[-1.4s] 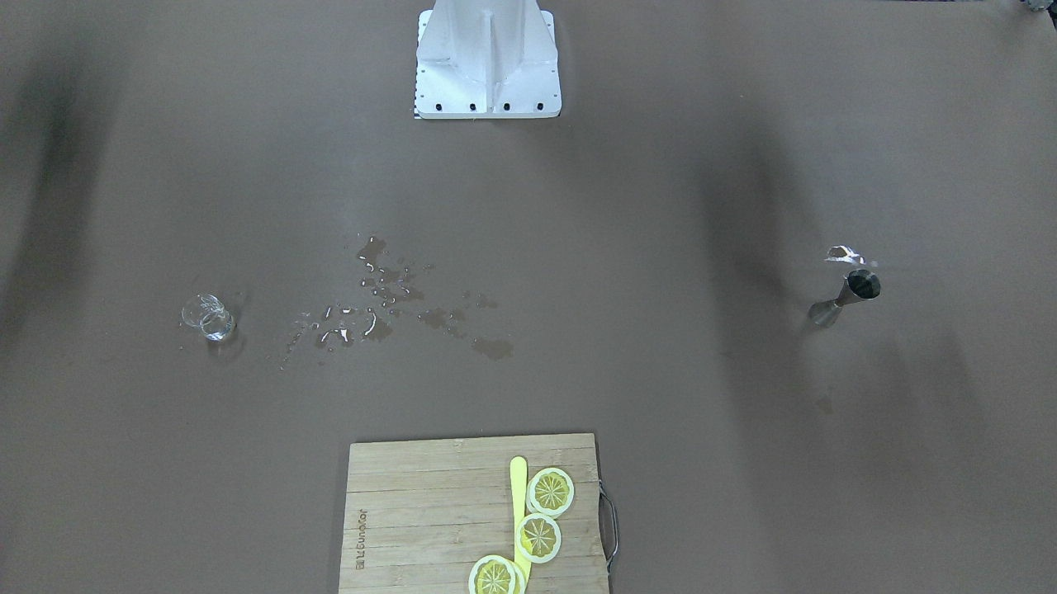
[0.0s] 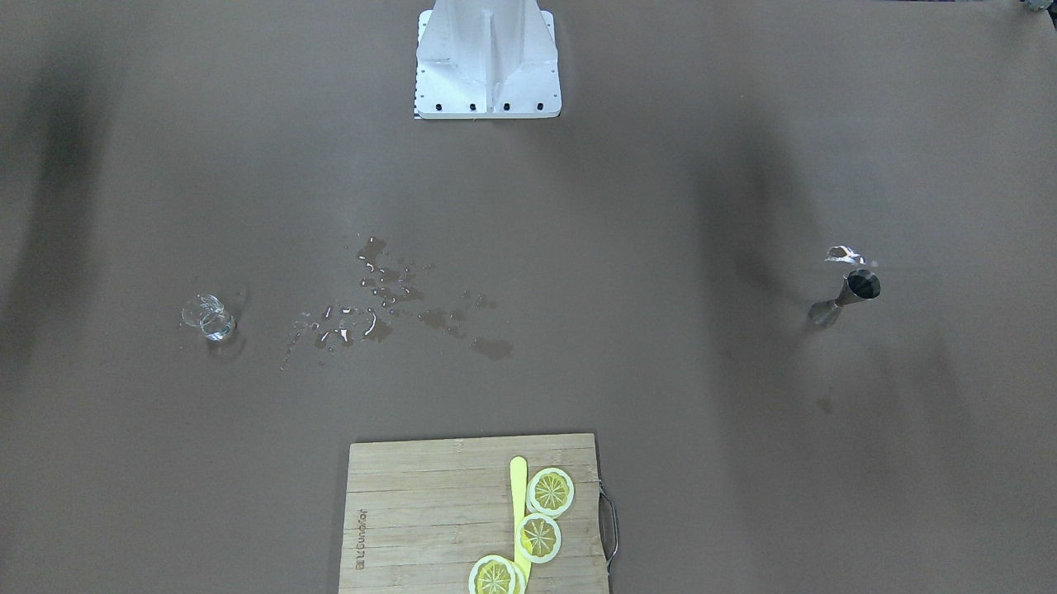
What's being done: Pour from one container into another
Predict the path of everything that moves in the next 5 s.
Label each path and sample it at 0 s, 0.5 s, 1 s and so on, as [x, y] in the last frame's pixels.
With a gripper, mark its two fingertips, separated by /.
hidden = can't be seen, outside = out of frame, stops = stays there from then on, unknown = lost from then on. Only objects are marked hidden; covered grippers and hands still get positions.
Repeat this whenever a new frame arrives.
robot's left gripper: outside outside outside/[1037, 195] [1026, 151]/[980, 178] [967, 168]/[917, 191] [892, 182]/[842, 202] [852, 172]/[801, 190] [853, 185]/[801, 200] [861, 211]/[809, 223] [880, 230]/[829, 243] [864, 248]/[815, 257]
robot's right gripper: outside outside outside outside outside outside outside [40, 231]/outside [89, 243]/[36, 293] [129, 253]/[82, 305] [132, 250]/[89, 302]

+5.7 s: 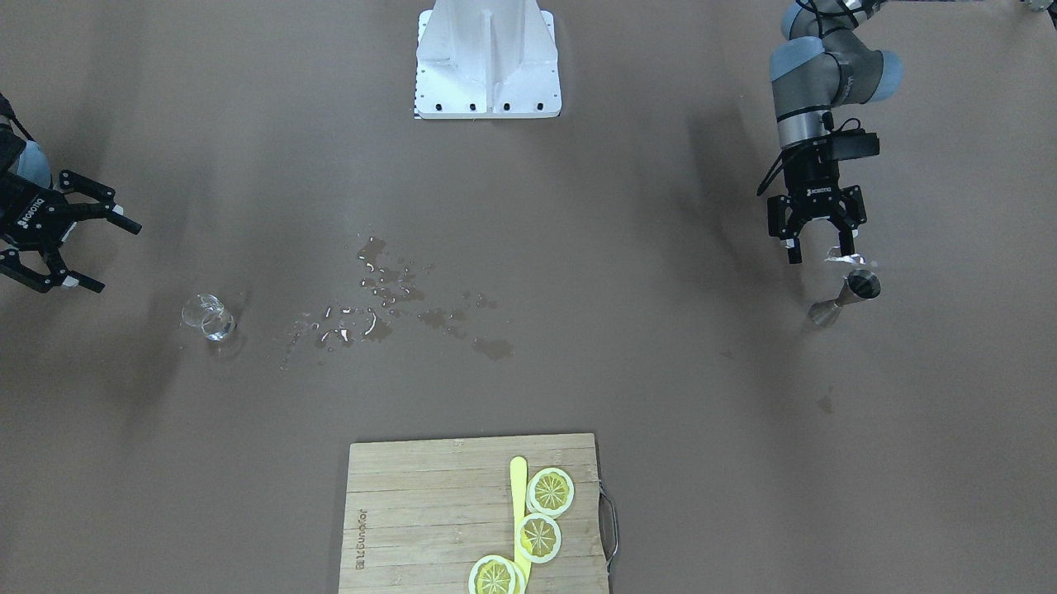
robot's left gripper: [846, 256]/[798, 264] [855, 264]/[807, 272] [853, 275]/[807, 282] [864, 281]/[819, 290] [865, 289]/[821, 299] [865, 299]/[823, 309] [871, 304]/[829, 315] [869, 311]/[831, 321] [860, 321]/[844, 325] [865, 324]/[854, 327] [877, 327]/[865, 330]
robot's right gripper: [140, 234]/[105, 287] [140, 243]/[109, 296] [140, 261]/[109, 314] [157, 278]/[129, 331] [183, 284]/[160, 338] [196, 282]/[175, 335] [205, 287]/[186, 340] [214, 292]/[197, 345] [219, 294]/[202, 346] stops

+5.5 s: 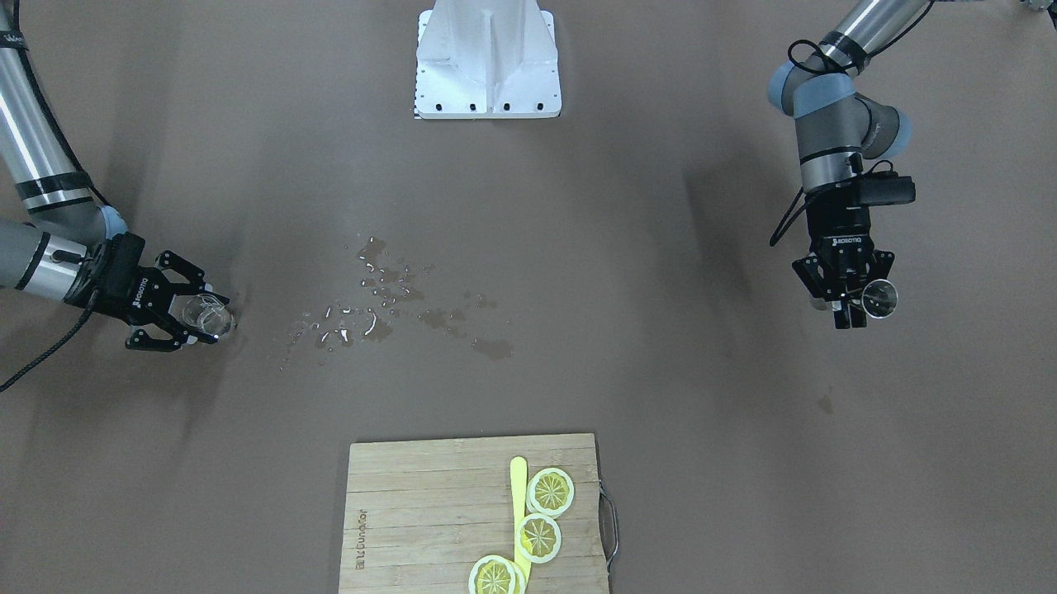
clear glass measuring cup: [210, 318] [198, 328] [186, 338] [176, 344] [171, 338] [166, 332] [164, 319] [178, 277] [193, 268] [211, 259] [250, 244]
steel jigger: [856, 300] [779, 299] [702, 297] [632, 292] [586, 276] [540, 260] [501, 244] [494, 227] [477, 222] [463, 218] [464, 223]
robot's left gripper: [859, 328]/[846, 329] [821, 335]/[808, 335] [743, 341]/[728, 339] [619, 329]/[605, 324] [541, 298]/[528, 291] [510, 289]/[499, 282] [497, 279]/[485, 272] [487, 263]/[477, 255] [471, 246]/[462, 238] [452, 255]/[443, 247] [455, 258]/[446, 251]
robot's right gripper: [226, 303]/[215, 341] [226, 309]/[217, 338] [208, 321]/[197, 350] [203, 345]/[188, 376] [194, 355]/[176, 388] [173, 354]/[151, 389] [195, 315]/[174, 351] [201, 274]/[183, 309] [196, 260]/[182, 292] [231, 263]/[220, 294] [266, 245]/[255, 278]

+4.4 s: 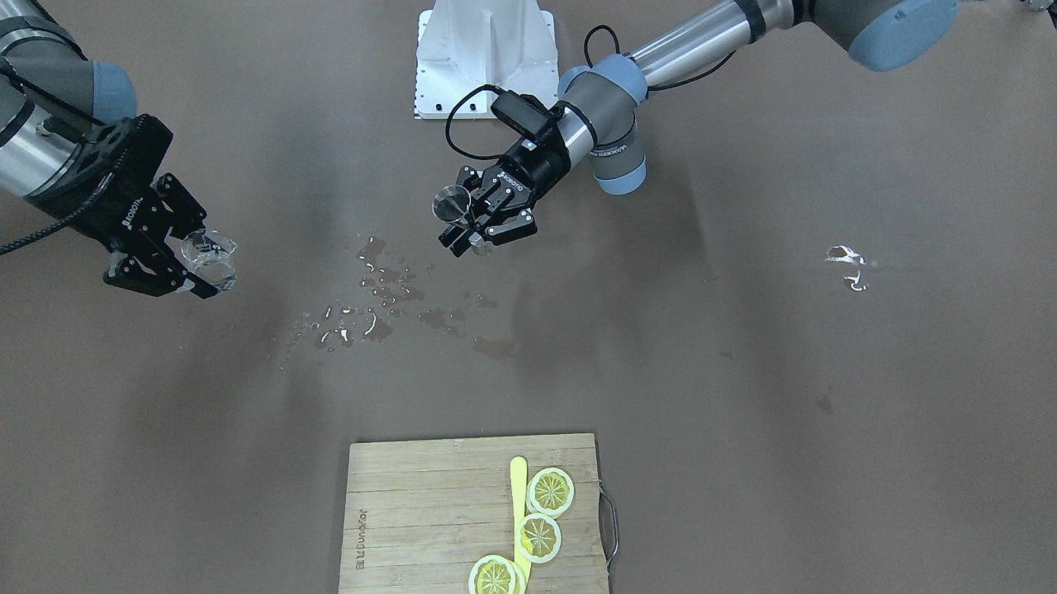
clear glass measuring cup: [206, 261] [245, 246] [274, 218] [302, 197] [330, 186] [359, 175] [366, 182] [373, 189] [379, 195] [384, 196] [388, 197]
robot's right gripper: [225, 262]/[214, 293] [263, 250]/[252, 283] [282, 215]/[271, 249] [312, 201]/[302, 235] [340, 189]/[331, 223] [356, 179]/[347, 212] [360, 178]/[352, 211] [365, 186]/[360, 218] [370, 201]/[366, 232] [380, 208]/[376, 240] [380, 205]/[376, 237]

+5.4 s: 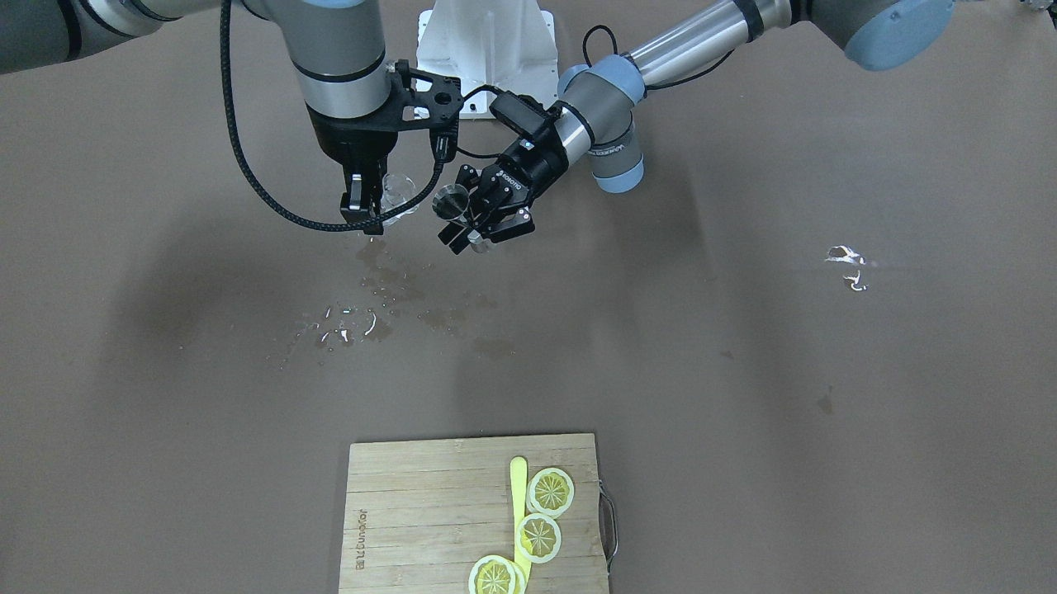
clear glass measuring cup: [391, 198] [394, 192] [394, 188] [394, 186] [398, 183] [402, 182] [405, 184] stops
robot's right gripper: [379, 200]/[375, 232] [383, 194]/[380, 226] [385, 193]/[386, 224] [381, 190]/[385, 221] [384, 181]/[388, 213] [391, 179]/[395, 211] stops

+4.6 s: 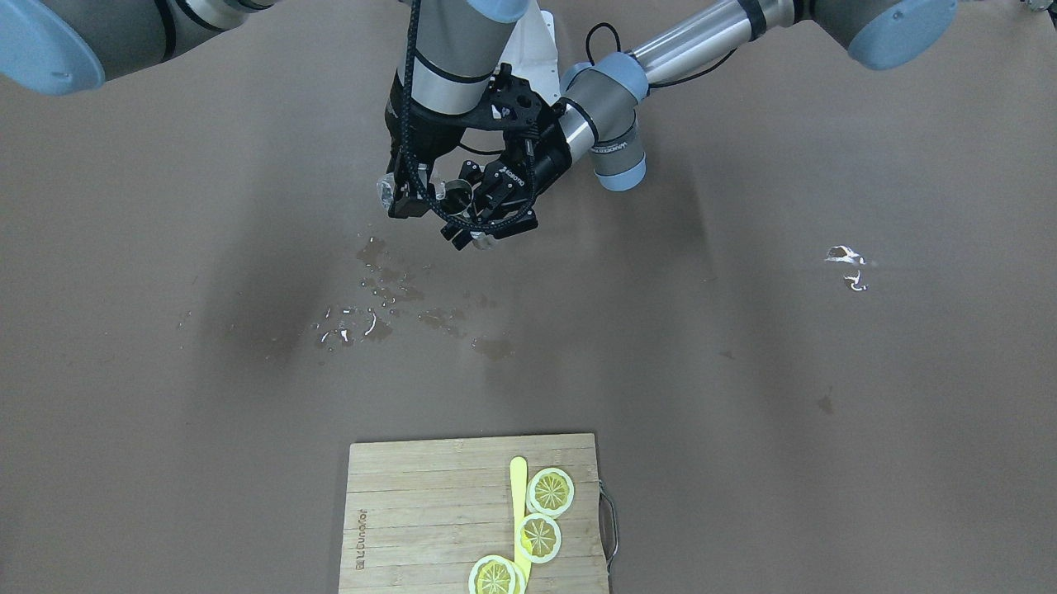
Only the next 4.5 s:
clear glass measuring cup: [411, 190] [411, 190] [411, 190] [411, 190] [402, 184] [392, 178] [371, 176] [306, 192] [255, 208] [219, 225]
steel jigger: [464, 213] [464, 213] [464, 214] [464, 214] [465, 214] [465, 213] [471, 215] [500, 226] [530, 241] [561, 261]
robot's left gripper: [454, 248]/[445, 239] [453, 248]/[444, 240] [453, 248]/[444, 240] [453, 248]/[444, 240] [453, 248]/[444, 240] [453, 247]/[444, 239] [454, 247]/[445, 239] [495, 265]/[485, 257] [507, 276]/[497, 268] [550, 306]/[538, 299]
robot's right gripper: [394, 182]/[397, 215] [393, 181]/[396, 215] [393, 181]/[396, 215] [394, 181]/[396, 215] [401, 175]/[403, 209] [396, 170]/[398, 204] [355, 179]/[353, 214] [298, 194]/[291, 230] [243, 213]/[233, 250] [218, 225]/[204, 262]

